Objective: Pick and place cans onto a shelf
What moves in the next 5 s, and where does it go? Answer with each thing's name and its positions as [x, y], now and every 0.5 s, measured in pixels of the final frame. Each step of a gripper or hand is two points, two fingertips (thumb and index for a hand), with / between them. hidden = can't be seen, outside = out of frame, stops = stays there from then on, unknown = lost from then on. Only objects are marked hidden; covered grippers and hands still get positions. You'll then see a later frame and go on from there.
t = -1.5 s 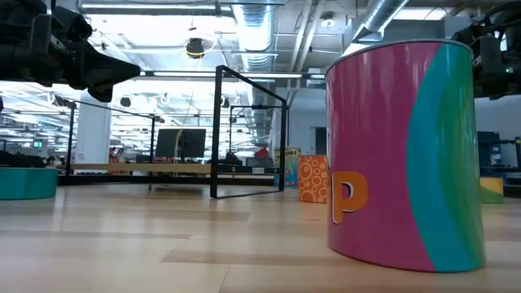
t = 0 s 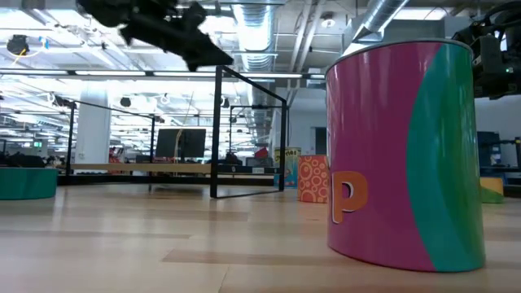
blue and yellow can: [287, 168] [287, 168] [287, 168] [287, 168] [287, 168] [287, 168] [287, 168] [280, 166] [276, 147] [246, 126] [196, 122]
human hand: outside outside outside [94, 5]/[122, 0] [109, 20]/[150, 3] [118, 36]/[167, 9] [116, 55]/[167, 20] [137, 16]/[179, 0] outside outside outside
robot's left gripper: [236, 65]/[236, 65] [259, 111]/[259, 111] [268, 139]/[272, 136] [273, 141]/[278, 138] [273, 145]/[279, 141] [276, 151]/[281, 147] [277, 151]/[280, 149] [276, 148]/[277, 148] [274, 129]/[274, 129] [247, 113]/[247, 113] [186, 104]/[186, 104]

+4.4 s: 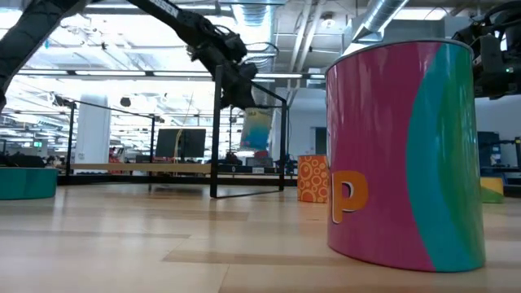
blue and yellow can: [256, 129] [204, 118] [177, 132] [169, 139] stops
robot's left gripper: [255, 112]/[255, 112] [198, 100]/[198, 100] [178, 116]/[178, 116] [171, 120]/[171, 120] [168, 122]/[168, 122] [164, 124]/[164, 124] [163, 121]/[165, 121] [168, 99]/[170, 99] [196, 90]/[196, 90] [205, 100]/[205, 100] [212, 88]/[212, 88]

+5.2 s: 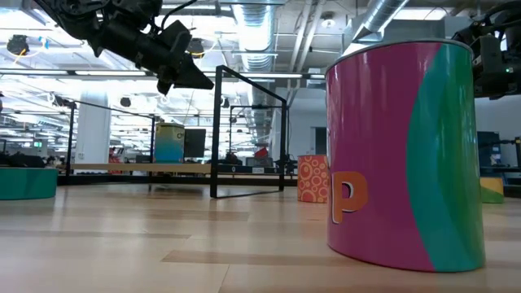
robot's left gripper: [213, 86]/[213, 86] [215, 75]/[215, 75] [223, 60]/[223, 60] [217, 54]/[217, 54] [210, 75]/[210, 75] [221, 112]/[221, 112] [200, 129]/[200, 129] [206, 120]/[206, 120] [221, 95]/[221, 95] [225, 76]/[225, 76] [225, 76]/[225, 76]

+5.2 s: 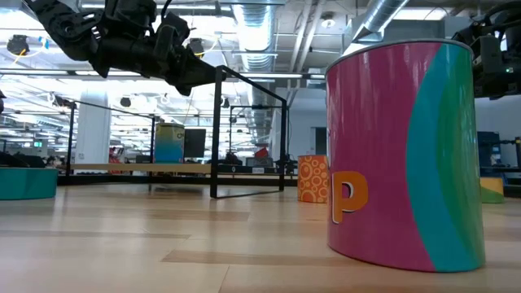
robot's left gripper: [225, 76]/[225, 76] [213, 81]/[213, 81] [214, 66]/[214, 66] [216, 60]/[216, 60] [216, 58]/[216, 58] [216, 57]/[216, 57] [216, 58]/[216, 58] [216, 58]/[216, 58] [216, 59]/[216, 58] [211, 55]/[211, 55] [193, 56]/[193, 56]
robot's right gripper: [398, 90]/[398, 91] [398, 86]/[397, 86] [401, 45]/[401, 45] [387, 74]/[387, 74] [382, 126]/[385, 126] [387, 152]/[398, 150] [388, 157]/[400, 155] [382, 151]/[396, 151] [385, 161]/[390, 160] [346, 119]/[347, 119] [275, 60]/[276, 61]

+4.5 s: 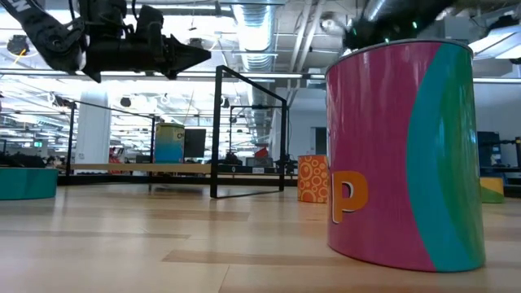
white can with carrot picture: hidden [286, 82] [217, 102] [206, 129] [201, 140] [199, 141] [199, 146] stops
robot's left gripper: [211, 55]/[211, 55] [193, 56]/[193, 56] [186, 65]/[186, 65] stops
robot's right gripper: [346, 119]/[347, 119] [275, 60]/[276, 61] [210, 82]/[211, 83] [197, 121]/[198, 121] [194, 118]/[196, 119] [193, 120]/[194, 120] [188, 131]/[190, 131] [184, 130]/[188, 131] [180, 124]/[187, 125] [194, 106]/[197, 106] [217, 127]/[218, 127]

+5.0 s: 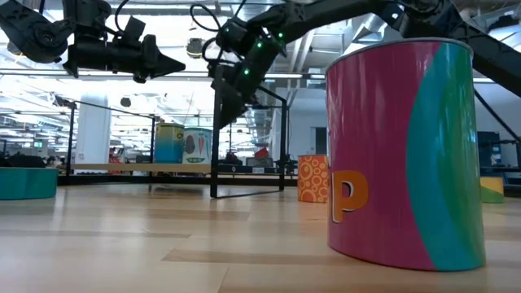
orange can with circle pattern: [315, 178] [315, 178] [315, 178] [315, 178] [315, 178] [315, 178] [314, 178] [307, 151] [274, 45] [229, 63] [225, 125]
robot's right gripper: [217, 127]/[218, 127] [212, 137]/[212, 137] [212, 124]/[212, 124] [222, 62]/[222, 62] [277, 46]/[277, 46] [331, 92]/[331, 94] [330, 161]/[326, 158] [324, 152]/[323, 152] outside [221, 59]/[221, 59] [215, 119]/[216, 119]

